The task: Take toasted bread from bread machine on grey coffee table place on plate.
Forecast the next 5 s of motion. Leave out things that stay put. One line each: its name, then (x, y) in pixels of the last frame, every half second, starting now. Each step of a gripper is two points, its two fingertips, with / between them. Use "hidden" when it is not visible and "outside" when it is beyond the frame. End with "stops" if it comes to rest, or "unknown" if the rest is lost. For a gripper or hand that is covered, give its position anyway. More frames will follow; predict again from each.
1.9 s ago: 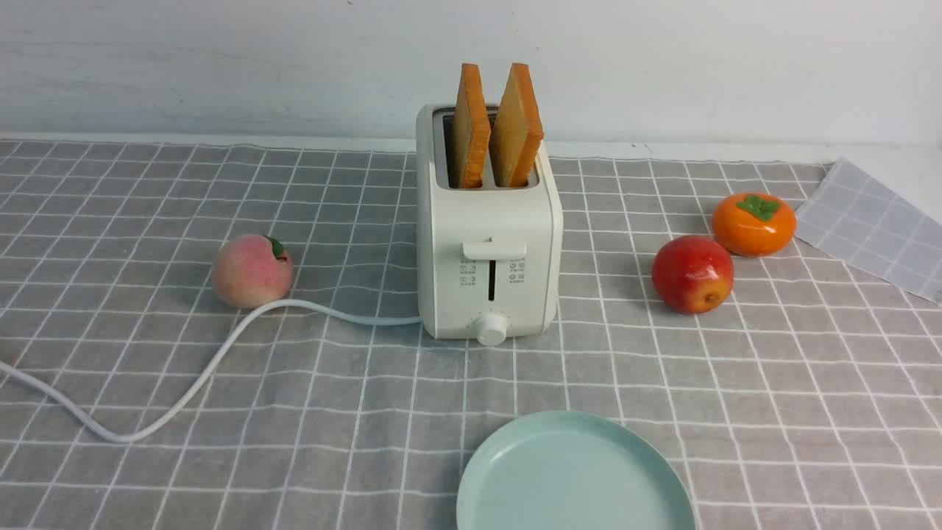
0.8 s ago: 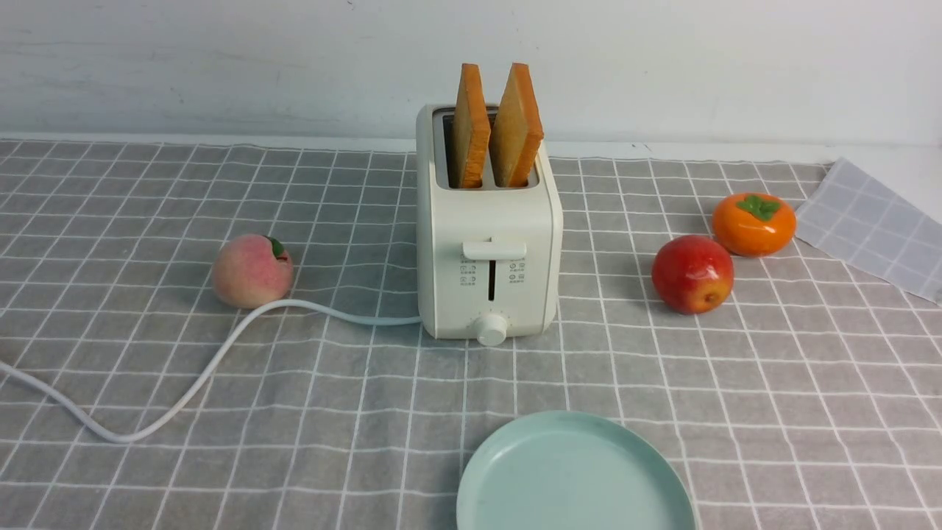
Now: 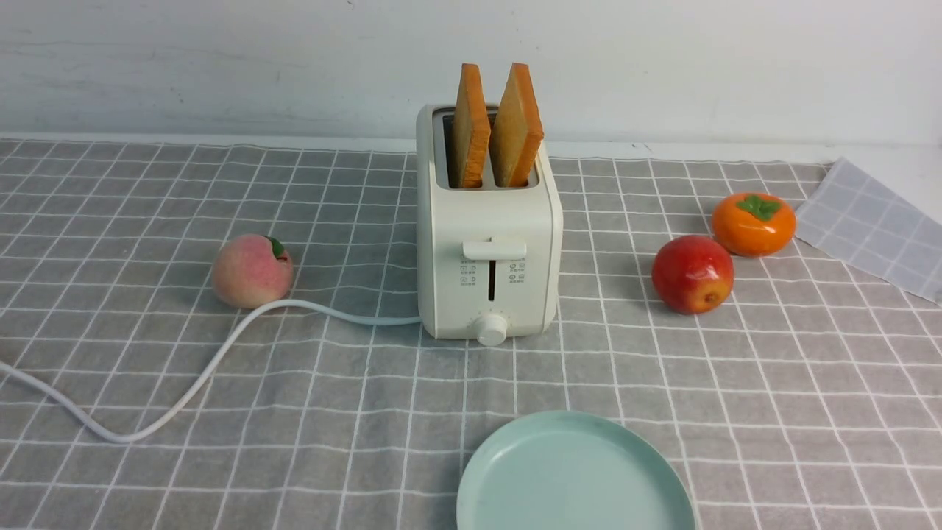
toasted bread slice: (517, 131) (517, 131) (517, 131) (517, 131) (517, 131) (517, 131) (517, 131) (516, 133) (513, 135) (513, 133) (577, 82)
robot's left gripper: outside outside outside/(11, 498) outside outside/(16, 117) (87, 316)/(123, 298) (136, 340)/(170, 325) (139, 354)/(174, 340) stops
robot's right gripper: outside outside outside outside outside (676, 132)/(701, 138) (523, 80)/(547, 80) (513, 115)/(535, 116) (512, 115)/(533, 117) (495, 126)/(547, 131) (541, 49)/(551, 50)

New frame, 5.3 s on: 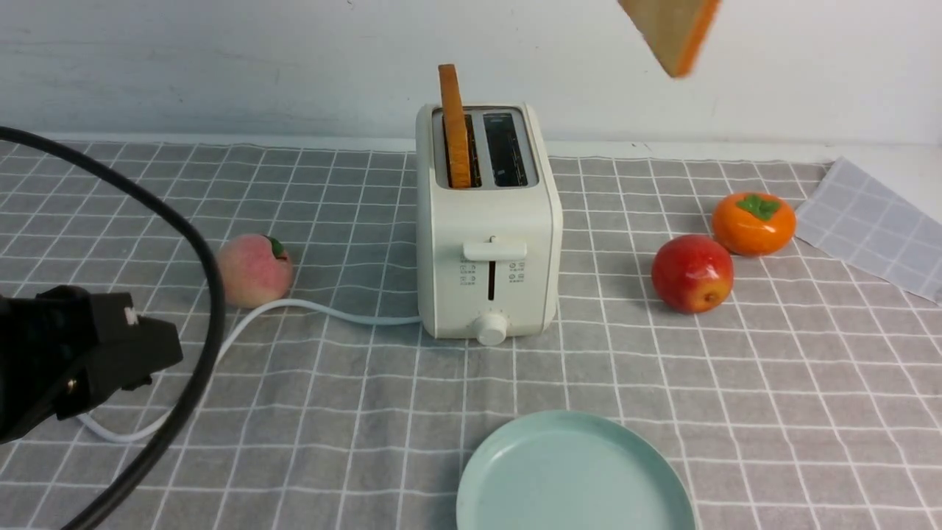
toasted bread slice: (667, 6) (681, 255) (617, 429) (582, 501) (575, 502) (575, 502) (575, 502) (575, 502) (578, 502) (575, 488) (574, 484)
toasted bread slice: (456, 132) (471, 131) (471, 131) (471, 131) (471, 131) (458, 110) (437, 74) (591, 282) (612, 471) (595, 492) (593, 490)
robot's left gripper: (140, 361)/(175, 346) (186, 379)/(220, 368) (200, 348)/(233, 336) (242, 206)/(317, 195) (408, 104)/(489, 106) (459, 109)/(512, 115) (453, 66)/(456, 67) (560, 159)/(563, 159) (573, 464)/(576, 465) (543, 403)/(588, 416) (368, 303)/(426, 310)
robot's right gripper: outside (655, 333)/(666, 336) (603, 456)/(616, 461) (656, 338)/(712, 337) (826, 271)/(886, 263) (807, 407)/(863, 398) (787, 406)/(838, 395) (791, 405)/(842, 392) (785, 384)/(836, 373) (779, 378)/(821, 372) (796, 333)/(796, 332)

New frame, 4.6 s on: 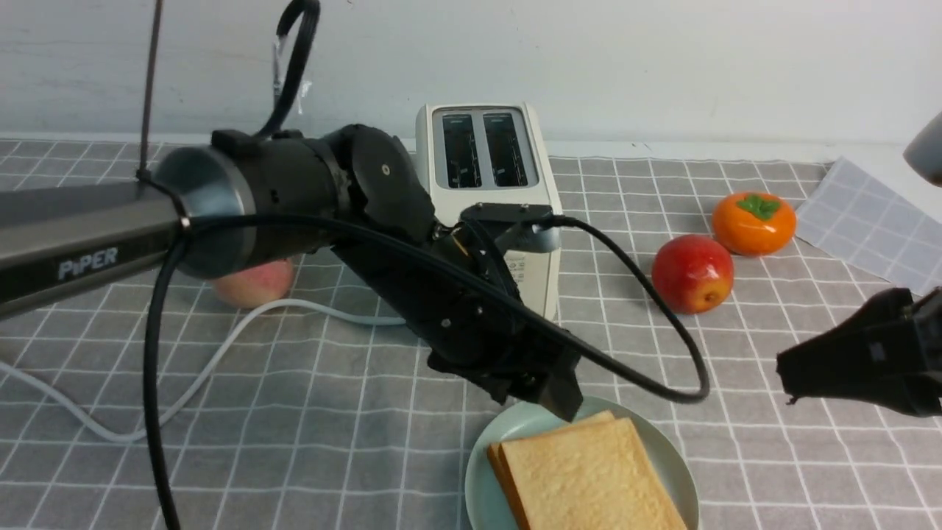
robot's left gripper: (520, 391)/(577, 409) (355, 304)/(396, 309) (216, 492)/(216, 492) outside outside outside outside outside stops
robot's right gripper: (780, 374)/(819, 368) (794, 333)/(794, 333) (860, 256)/(860, 256) outside outside outside outside outside outside outside outside

